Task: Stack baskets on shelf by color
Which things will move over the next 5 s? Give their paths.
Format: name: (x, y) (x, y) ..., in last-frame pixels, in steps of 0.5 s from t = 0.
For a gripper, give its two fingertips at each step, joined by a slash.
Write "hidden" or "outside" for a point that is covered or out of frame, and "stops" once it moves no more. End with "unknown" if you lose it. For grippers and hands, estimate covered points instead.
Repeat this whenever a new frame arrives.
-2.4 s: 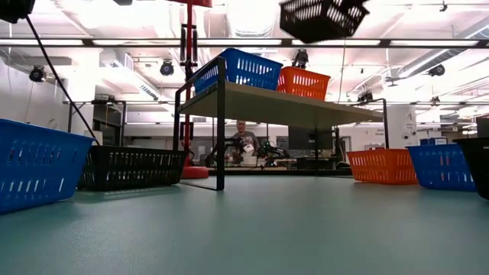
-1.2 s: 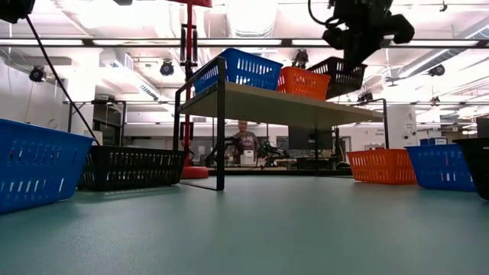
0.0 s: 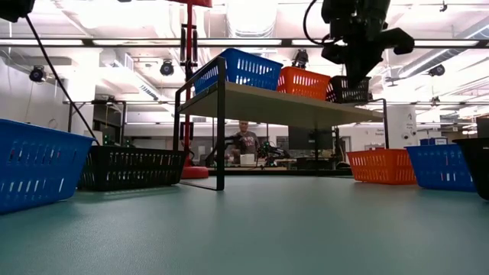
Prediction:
robot's left gripper: outside outside outside outside outside outside outside outside (115, 5)/(115, 5) stops
robot's right gripper: (352, 88)/(352, 88) (356, 88)/(349, 88) (361, 67)/(354, 68) outside outside outside outside outside outside (82, 8)/(64, 4) (50, 86)/(36, 72)

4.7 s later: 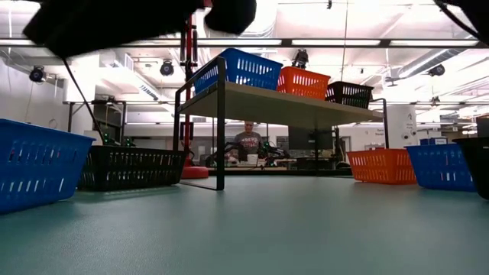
blue plastic basket: (27, 165) (27, 165) (27, 165) (36, 162) (56, 149) (109, 57) (188, 8) (213, 13) (223, 27) (233, 41) (237, 60)
robot's left gripper: (116, 5)/(115, 4) (116, 3)/(115, 3) (116, 3)/(115, 3) (116, 3)/(115, 3) (116, 2)/(115, 2) outside stops
robot's right gripper: (65, 45)/(49, 36) (47, 86)/(35, 72) (64, 126)/(52, 112) (74, 149)/(65, 140) (72, 130)/(71, 130) outside outside outside (250, 15)/(250, 15) (247, 30)/(247, 30) (253, 52)/(251, 52)

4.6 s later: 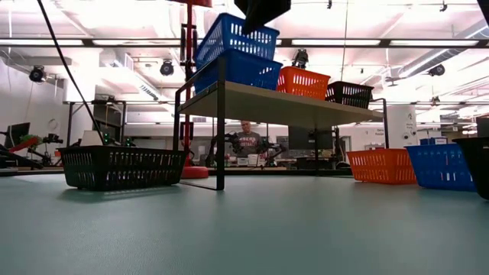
blue plastic basket: (235, 44) (238, 64) (238, 73) (240, 72) (245, 70) stops
robot's right gripper: (247, 35)/(247, 35) (254, 53)/(252, 54) (242, 42)/(240, 43) (248, 64)/(248, 64) (250, 52)/(250, 52) outside outside (435, 65)/(435, 65) outside outside outside

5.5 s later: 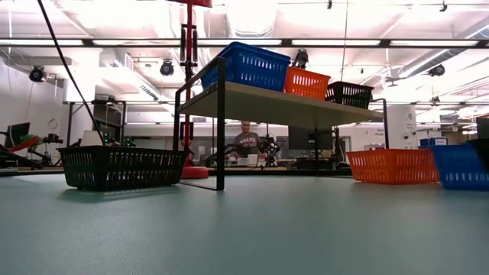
black plastic basket: (487, 160) (462, 47) (374, 2) (326, 18) (317, 46) (325, 60) (333, 68) (342, 78) (348, 83) stops
blue plastic basket: (470, 167) (465, 167) (465, 167) (465, 167) (462, 167) stops
robot's right gripper: outside outside outside outside (328, 41)/(328, 41) (340, 59)/(340, 59) (343, 64)/(343, 64) (349, 77)/(349, 77) (355, 81)/(353, 82) (368, 76)/(361, 78) (342, 65)/(341, 65)

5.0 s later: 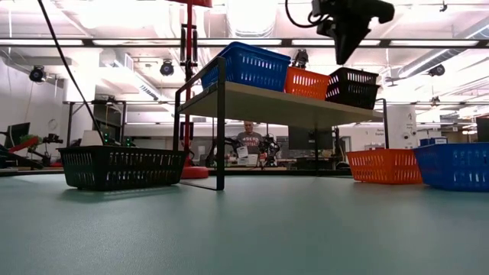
robot's right gripper: (342, 65)/(341, 65) (342, 77)/(342, 77) (357, 78)/(357, 78) (367, 83)/(367, 83) (340, 80)/(340, 80) (353, 78)/(353, 78) (346, 66)/(346, 66) outside (360, 10)/(360, 10) (358, 59)/(358, 59) (398, 120)/(398, 120)

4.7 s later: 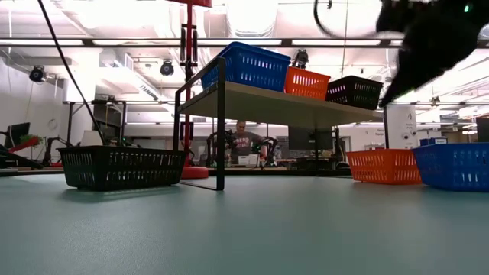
orange plastic basket: (388, 166) (388, 166) (388, 166) (389, 165) (392, 160) (392, 141) (393, 123) (409, 67) hidden (293, 12) (285, 42)
robot's right gripper: (381, 105)/(381, 105) (390, 119)/(392, 119) (375, 140)/(385, 138) (377, 166)/(387, 160) (379, 168)/(383, 165) (377, 165)/(377, 164) (411, 124)/(411, 124) outside outside (322, 6)/(322, 6) (309, 52)/(309, 52)

